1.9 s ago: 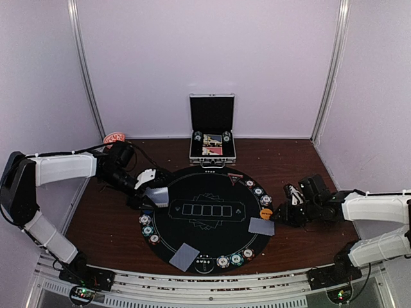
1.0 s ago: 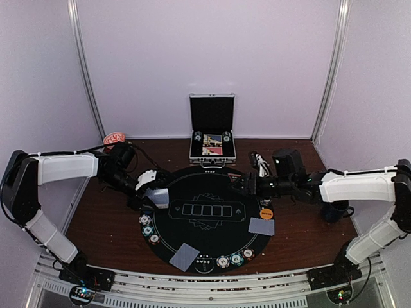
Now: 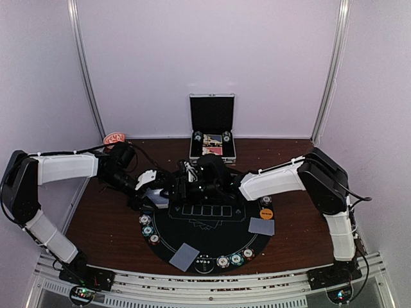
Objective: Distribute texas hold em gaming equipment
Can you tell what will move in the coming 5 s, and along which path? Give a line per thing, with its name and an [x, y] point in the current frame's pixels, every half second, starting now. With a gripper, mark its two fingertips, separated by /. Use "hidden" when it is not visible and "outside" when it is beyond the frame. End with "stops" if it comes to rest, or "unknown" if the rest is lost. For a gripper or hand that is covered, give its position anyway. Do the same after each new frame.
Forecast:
blue-backed playing card: [157, 196] [157, 196] [162, 197] [164, 198] [176, 191] [185, 216] [189, 240] [187, 253] stops
right gripper: [160, 194]/[164, 202] [157, 196]/[162, 203] [165, 197]/[167, 200] [169, 196]/[171, 199] [183, 188]/[185, 191] [191, 211]/[192, 213] [194, 233]/[196, 235] [190, 246]/[192, 248] [187, 246]/[190, 248] [187, 244]/[193, 246] [188, 233]/[195, 236]

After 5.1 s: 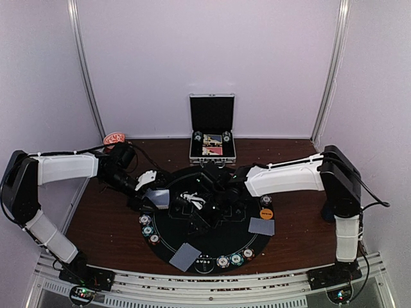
four of clubs card: [157, 197] [157, 197] [157, 197] [157, 197] [159, 197] [160, 197] [162, 197] [180, 187] [198, 180] hidden hidden
right gripper: [188, 230]/[196, 234] [179, 206]/[184, 212] [167, 198]/[171, 205] [159, 196]/[164, 203] [164, 195]/[166, 199] [167, 195]/[168, 198] [169, 195]/[171, 197] [188, 184]/[190, 187] [203, 176]/[204, 179] [193, 184]/[195, 186] [176, 196]/[177, 198]

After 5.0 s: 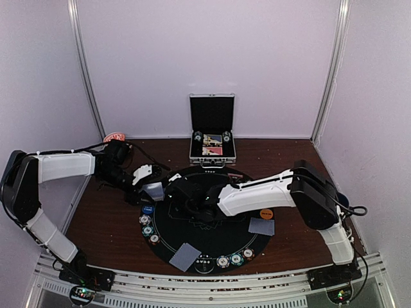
right gripper: [175, 197]/[176, 199] [173, 200]/[175, 202] [173, 201]/[175, 204] [173, 201]/[178, 204] [176, 200]/[182, 205] [174, 190]/[180, 197] [158, 193]/[164, 199] [152, 193]/[156, 198] [159, 189]/[161, 192] [160, 190]/[161, 192] [163, 191]/[165, 194]

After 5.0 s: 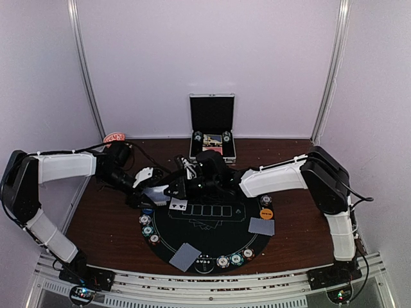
five of clubs card: [159, 193] [160, 193] [159, 193] [161, 192] [176, 187] [186, 188] [195, 196] [196, 199] [194, 199] [196, 196] [202, 189]
right gripper: [164, 191]/[165, 194] [167, 190]/[169, 193] [165, 192]/[167, 195] [167, 190]/[168, 193] [183, 184]/[184, 187] [194, 186]/[196, 188] [202, 193]/[203, 195] [204, 197]/[205, 199] [201, 196]/[202, 198] [201, 192]/[203, 195] [205, 186]/[207, 189]

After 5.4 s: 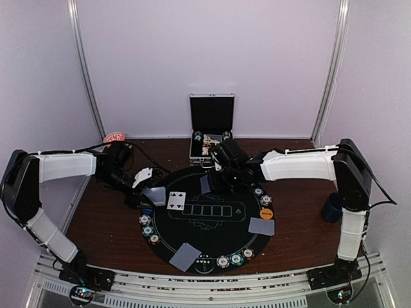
five of clubs card: [207, 184] hidden hidden hidden [194, 201] stops
right gripper: [209, 181]/[211, 184] [193, 195]/[195, 197] [188, 200]/[190, 202] [187, 202]/[189, 204] [187, 203]/[189, 205] [185, 202]/[189, 205] [185, 202]/[189, 206] [184, 204]/[189, 207] [183, 205]/[189, 209] stops

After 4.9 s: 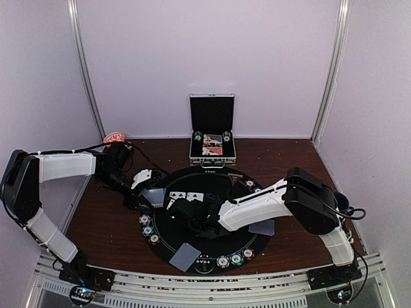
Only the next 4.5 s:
blue-backed playing card: [153, 196] [154, 195] [153, 193] [152, 192] [151, 192] [153, 192] [159, 192] [186, 179] hidden hidden
right gripper: [182, 207]/[187, 211] [184, 202]/[190, 207] [187, 188]/[193, 194] [179, 180]/[185, 188] [162, 187]/[167, 194] [157, 190]/[159, 194] [164, 190]/[165, 192] [192, 176]/[193, 179] [210, 174]/[211, 176] [205, 190]/[207, 192]

